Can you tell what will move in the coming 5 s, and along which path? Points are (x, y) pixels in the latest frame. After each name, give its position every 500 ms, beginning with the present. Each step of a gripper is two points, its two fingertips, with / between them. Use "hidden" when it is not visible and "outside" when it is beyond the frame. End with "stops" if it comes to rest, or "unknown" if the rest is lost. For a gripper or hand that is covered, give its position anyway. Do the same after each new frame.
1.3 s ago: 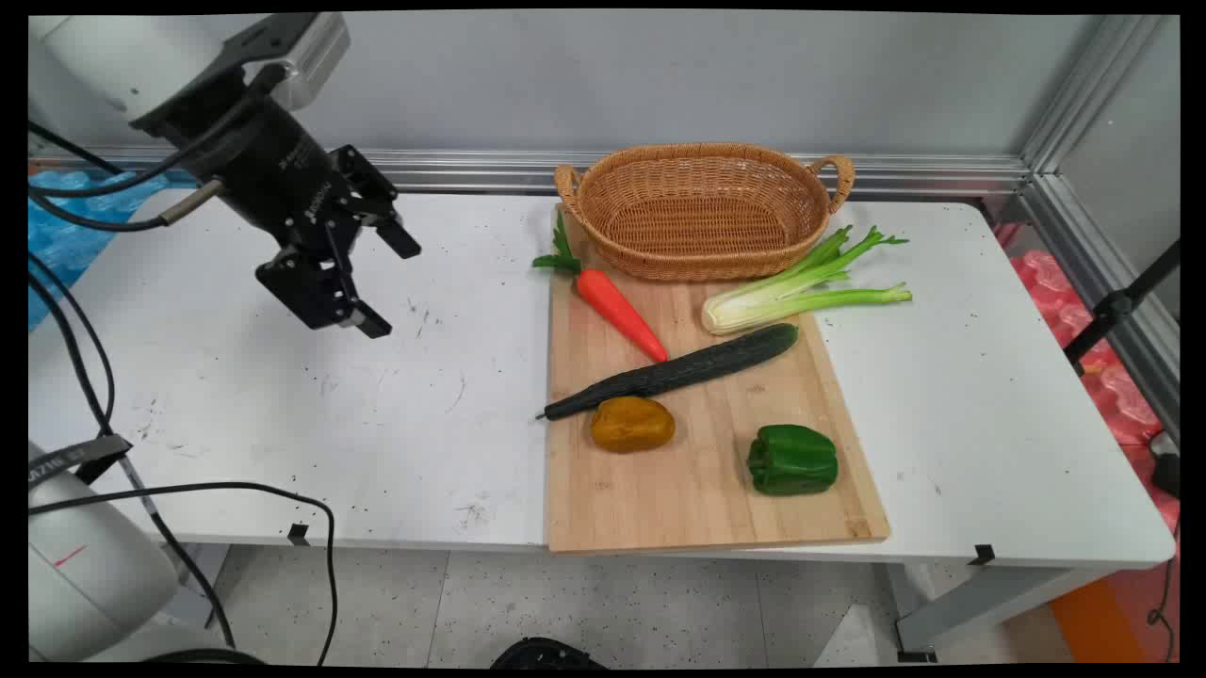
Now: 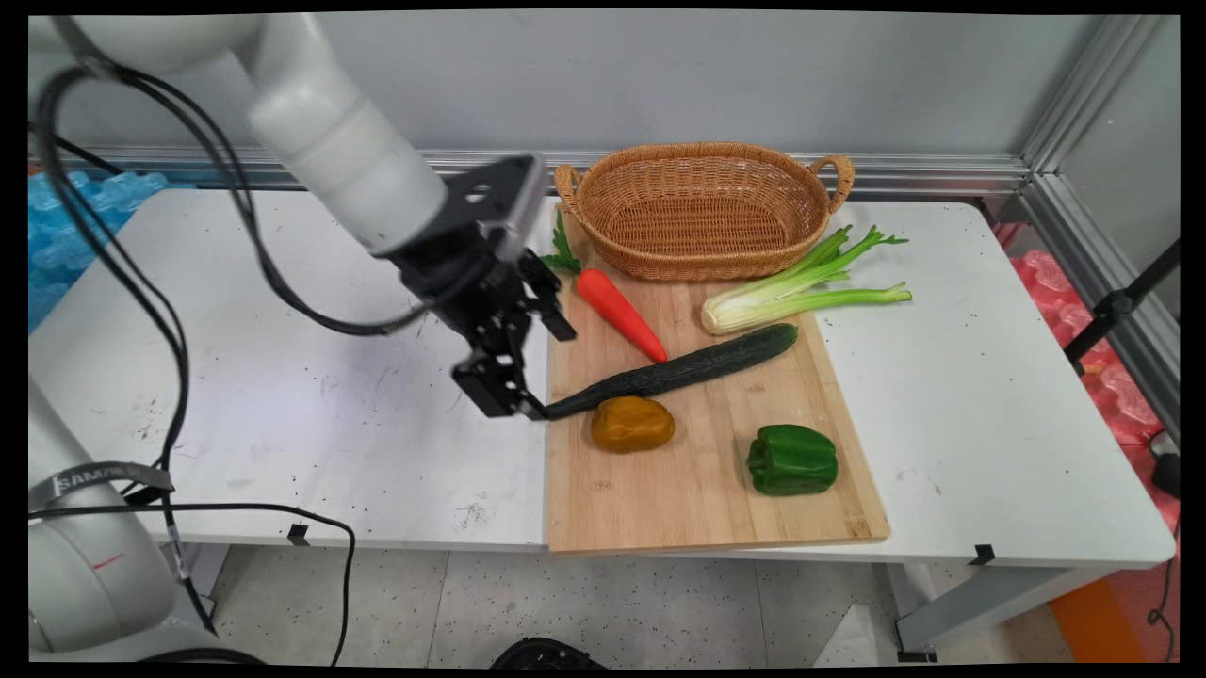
yellow-brown potato: (631, 424) (631, 424) (632, 424) (634, 426) (634, 428) (630, 411) (633, 331) (629, 220) (631, 175) (637, 156) (637, 184)
black robot gripper: (539, 414)/(569, 337) (583, 440)/(613, 371) (613, 456)/(641, 396) (622, 458)/(646, 405) (628, 460)/(649, 412) (623, 444)/(644, 394) (623, 363)/(643, 312) (627, 251)/(638, 208) (639, 199)/(635, 164) (652, 173)/(635, 145) (650, 197)/(633, 169)

